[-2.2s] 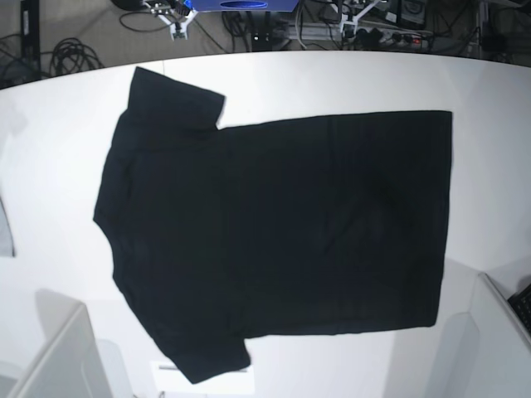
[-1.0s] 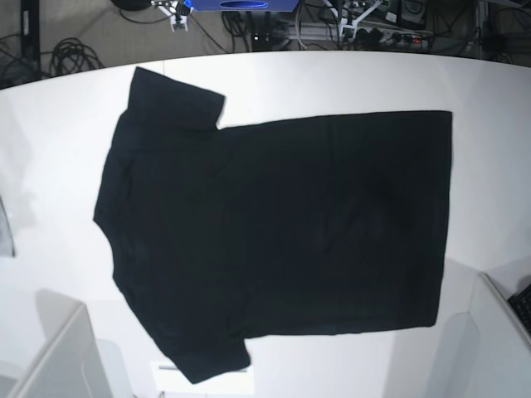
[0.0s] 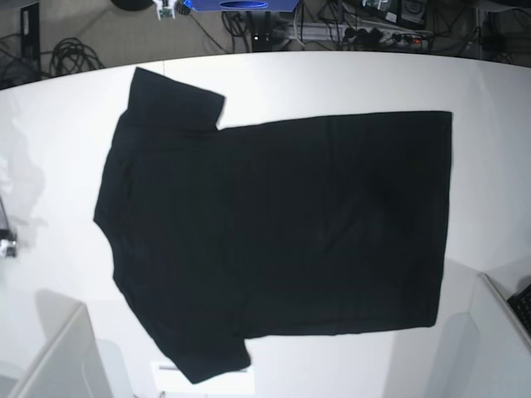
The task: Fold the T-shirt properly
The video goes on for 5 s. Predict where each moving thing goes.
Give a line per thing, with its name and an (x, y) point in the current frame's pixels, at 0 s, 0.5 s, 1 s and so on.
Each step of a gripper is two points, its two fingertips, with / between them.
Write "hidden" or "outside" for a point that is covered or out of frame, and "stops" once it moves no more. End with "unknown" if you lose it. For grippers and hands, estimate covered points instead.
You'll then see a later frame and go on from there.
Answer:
robot's left gripper: outside outside (381, 17)/(381, 17) (395, 61)/(395, 61) (419, 88)/(419, 88) (438, 95)/(401, 94) (454, 96)/(422, 103) (444, 103)/(414, 111) (464, 102)/(440, 117) (447, 127)/(423, 141) (441, 127)/(441, 127)
robot's right gripper: outside outside (144, 12)/(144, 12) (133, 82)/(133, 82) (123, 119)/(114, 114) (126, 119)/(109, 107) (149, 113)/(131, 104) (141, 108)/(141, 108) stops

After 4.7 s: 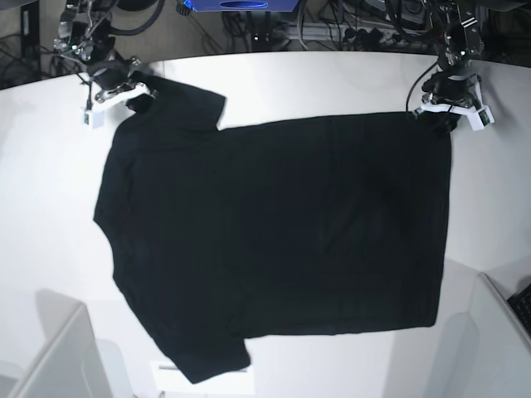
black T-shirt: (270, 226) (274, 218) (276, 219) (279, 220) (281, 223) (281, 231) (282, 238) (282, 244) (282, 248) stops
robot's left gripper: (443, 129)/(436, 134) (443, 119)/(442, 120) (453, 119)/(453, 119) (447, 139)/(446, 139) (453, 159)/(452, 159) (451, 174)/(451, 174) (454, 183)/(453, 183) (451, 196)/(451, 196) (460, 200)/(459, 201) stops
robot's right gripper: (141, 109)/(140, 109) (141, 97)/(140, 97) (140, 98)/(139, 98) (140, 147)/(140, 147) (143, 181)/(142, 181) (163, 206)/(162, 206) (167, 232)/(167, 232) (158, 247)/(158, 247) (175, 257)/(175, 257) (173, 254)/(172, 254) (161, 254)/(161, 254)

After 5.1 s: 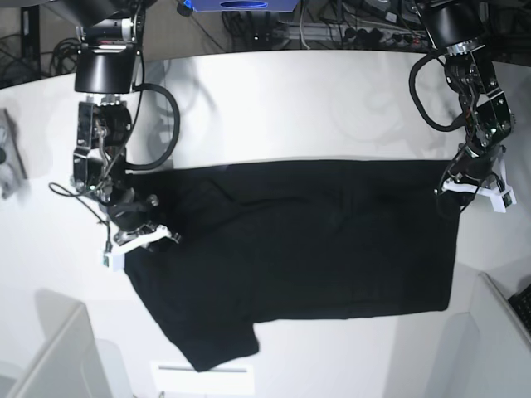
black T-shirt: (282, 249) (282, 250) (282, 250) (282, 250) (282, 250) (282, 250) (282, 250) (280, 249) (272, 235) (283, 205) (292, 176)
robot's left gripper: (460, 204)/(459, 205) (465, 200)/(464, 200) (475, 206)/(462, 214) (506, 172)/(487, 194) (478, 140)/(460, 160) (473, 157)/(455, 178) (467, 168)/(449, 189) (455, 176)/(454, 178) (453, 167)/(452, 168) (460, 131)/(459, 132) (477, 103)/(475, 104)
robot's right gripper: (160, 254)/(159, 254) (157, 258)/(156, 258) (161, 262)/(145, 251) (120, 203)/(107, 186) (135, 185)/(123, 169) (135, 194)/(124, 177) (136, 201)/(125, 184) (130, 191)/(130, 190) (119, 171)/(119, 171) (123, 150)/(123, 150) (129, 106)/(128, 106)

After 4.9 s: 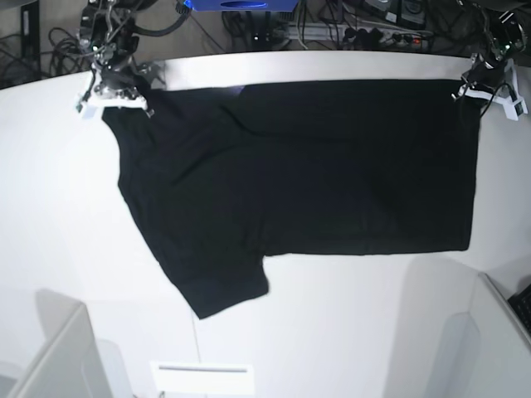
black T-shirt: (292, 177) (292, 169) (293, 160) (305, 156) stops
robot's left gripper: (475, 106)/(474, 107) (477, 101)/(476, 102) (483, 92)/(482, 93) (514, 87)/(483, 109) outside/(515, 144) (522, 131)/(522, 131) (520, 120)/(520, 120) (522, 110)/(522, 110) (522, 114)/(522, 114) outside/(513, 144) (529, 168)/(502, 194)
robot's right gripper: (128, 114)/(128, 114) (128, 93)/(128, 92) (130, 95)/(125, 88) (120, 102)/(110, 87) (113, 179)/(98, 168) (151, 247)/(135, 237) (186, 272)/(160, 262) (193, 273)/(166, 265) (196, 270)/(179, 265) (184, 265)/(183, 264) (184, 265)/(184, 265)

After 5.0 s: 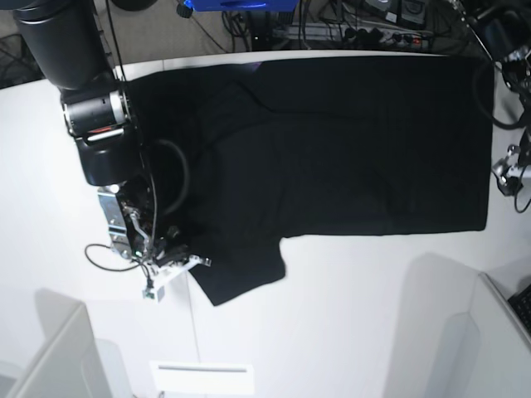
robot's left gripper: (529, 168)/(502, 194) (514, 205)/(481, 225) (502, 221)/(469, 239) (512, 228)/(478, 247) (500, 233)/(466, 250) (490, 229)/(462, 242) (469, 235)/(468, 235) (457, 232)/(456, 232) (473, 210)/(472, 210) (476, 203)/(475, 203) (470, 191)/(469, 192)
robot's right gripper: (184, 265)/(184, 265) (184, 265)/(183, 265) (184, 265)/(183, 265) (183, 265)/(182, 264) (184, 265)/(183, 265) (184, 265)/(183, 265) (183, 262)/(183, 262) (179, 266)/(178, 265) (162, 260)/(161, 259) (148, 250)/(147, 250) (138, 241)/(137, 240)

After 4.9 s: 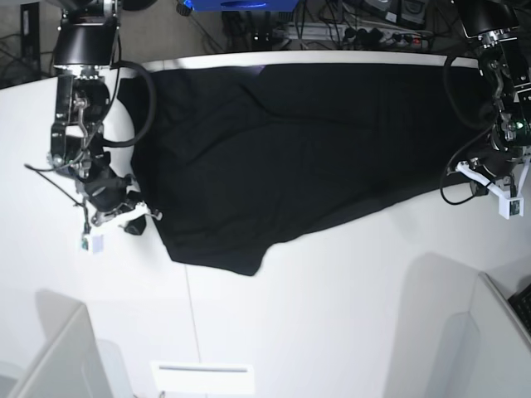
black T-shirt: (299, 148) (299, 148) (299, 148) (299, 148) (299, 148) (299, 146) (301, 138) (303, 124) stops
robot's left gripper: (472, 194)/(471, 194) (472, 190)/(471, 190) (472, 189)/(471, 189) (472, 189)/(471, 189) (473, 187)/(472, 187) (472, 187)/(471, 188) (473, 188)/(472, 188) (473, 154)/(471, 154) (477, 149)/(476, 149) stops
robot's right gripper: (137, 237)/(137, 237) (184, 267)/(161, 258) (187, 265)/(164, 258) (180, 265)/(179, 265) (187, 269)/(186, 269) (162, 251)/(161, 250) (151, 227)/(150, 226) (150, 191)/(149, 190) (145, 158)/(144, 157) (160, 193)/(159, 193) (170, 188)/(152, 184)

